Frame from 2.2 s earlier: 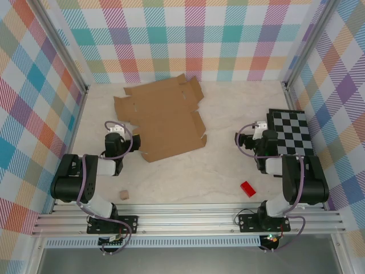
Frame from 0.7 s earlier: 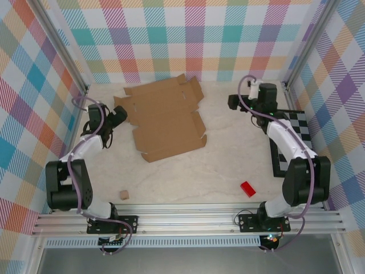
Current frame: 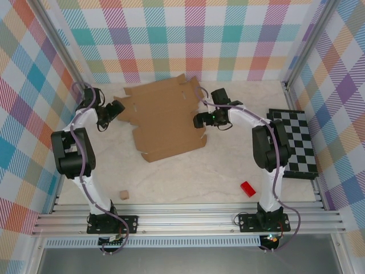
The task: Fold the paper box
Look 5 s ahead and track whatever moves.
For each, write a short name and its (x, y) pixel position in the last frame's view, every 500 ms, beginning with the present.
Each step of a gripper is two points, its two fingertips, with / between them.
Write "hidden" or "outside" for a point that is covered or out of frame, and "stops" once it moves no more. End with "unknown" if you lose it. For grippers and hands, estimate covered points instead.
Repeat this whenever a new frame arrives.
brown cardboard box: (163, 118) (163, 118) (156, 120) (152, 120) (159, 125) (169, 132) (190, 141) (197, 141) (197, 142) (195, 145) (195, 145)
robot's left gripper: (110, 121)/(122, 110) (117, 112)/(123, 108) (110, 117)/(118, 111) (95, 114)/(104, 107) (99, 117)/(107, 109) (129, 115)/(130, 114) (153, 118)/(153, 118) (161, 100)/(162, 100) (164, 102)/(164, 103) (165, 102)/(165, 103) (158, 96)/(162, 99)
robot's right gripper: (196, 124)/(213, 122) (193, 128)/(209, 126) (195, 121)/(211, 118) (176, 128)/(192, 123) (168, 138)/(183, 132) (182, 153)/(198, 146) (197, 151)/(211, 143) (201, 95)/(208, 83) (210, 100)/(213, 87) (211, 107)/(211, 103) (212, 105)/(212, 105)

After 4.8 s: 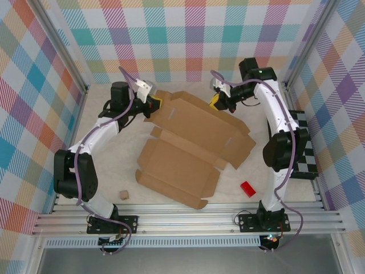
brown cardboard box: (193, 147) (197, 142) (199, 139) (194, 142) (188, 144) (205, 152) (207, 149) (208, 150) (208, 151) (207, 150) (206, 149)
robot's left gripper: (161, 100)/(162, 100) (151, 90)/(161, 96) (170, 79)/(181, 89) (183, 91)/(184, 91) (183, 93)/(183, 93) (193, 98)/(193, 98) (188, 99)/(189, 99) (181, 99)/(190, 101) (163, 124)/(173, 129) (167, 138)/(177, 142) (170, 135)/(176, 137)
robot's right gripper: (211, 106)/(211, 106) (214, 100)/(214, 100) (213, 99)/(213, 99) (213, 98)/(213, 98) (205, 104)/(205, 104) (203, 104)/(208, 97) (207, 116)/(210, 111) (213, 114)/(213, 114) stops

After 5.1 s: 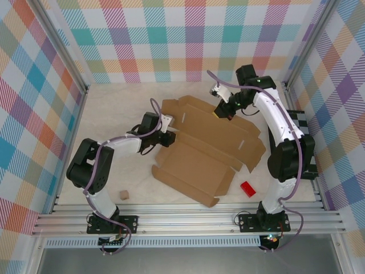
brown cardboard box: (205, 148) (204, 150) (202, 151) (199, 153) (197, 154) stops
robot's left gripper: (172, 136)/(175, 137) (169, 130)/(175, 128) (126, 106)/(139, 102) (128, 119)/(141, 115) (138, 121)/(148, 118) (129, 109)/(138, 109) (144, 118)/(151, 122) (154, 121)/(159, 125) (165, 128)/(169, 132) (167, 129)/(173, 134) (169, 125)/(174, 128)
robot's right gripper: (214, 113)/(214, 113) (206, 112)/(206, 112) (207, 113)/(207, 113) (199, 126)/(199, 125) (197, 120)/(197, 120) (196, 121)/(196, 121) stops

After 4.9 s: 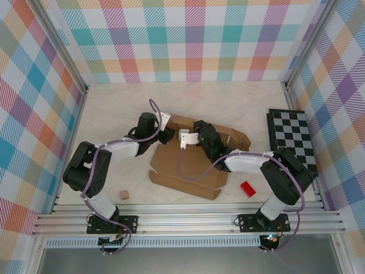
robot's left gripper: (168, 127)/(174, 130) (169, 124)/(170, 125) (162, 126)/(170, 128) (161, 132)/(170, 134) (170, 130)/(170, 130) (161, 130)/(172, 132) (165, 125)/(173, 127) (167, 124)/(175, 126) (158, 130)/(168, 132) (153, 113)/(164, 109) (164, 120)/(169, 117)

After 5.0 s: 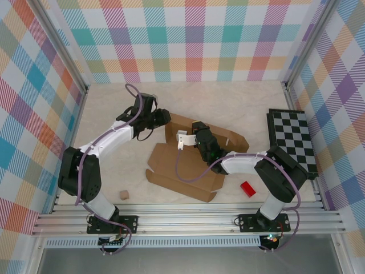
brown cardboard box: (195, 156) (195, 156) (195, 156) (193, 156) (192, 156) (192, 156) (192, 155) (191, 152) (189, 150) stops
robot's left gripper: (164, 120)/(169, 117) (156, 121)/(165, 118) (150, 138)/(159, 139) (164, 131)/(170, 133) (167, 129)/(170, 130) (168, 128)/(171, 129) (168, 127)/(169, 127) (163, 128)/(163, 128) (160, 128)/(161, 128) stops
robot's right gripper: (195, 124)/(195, 124) (195, 124)/(195, 124) (195, 125)/(195, 124) (194, 125)/(194, 124) (194, 124)/(194, 124) (193, 126)/(193, 126) (193, 133)/(194, 126) (219, 110)/(231, 105) (213, 128)/(222, 129) (215, 124)/(224, 127) (212, 121)/(217, 124)

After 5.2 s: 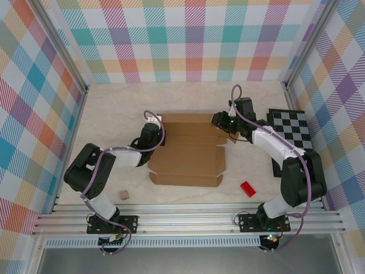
robot's right gripper: (212, 121)/(216, 123) (214, 121)/(219, 123) (225, 132)/(232, 135) (226, 139)/(232, 142) (222, 132)/(226, 135) (214, 133)/(217, 135) (205, 129)/(209, 131) (212, 131)/(217, 133) (246, 114)/(256, 114) (235, 124)/(240, 118) (230, 133)/(232, 126)

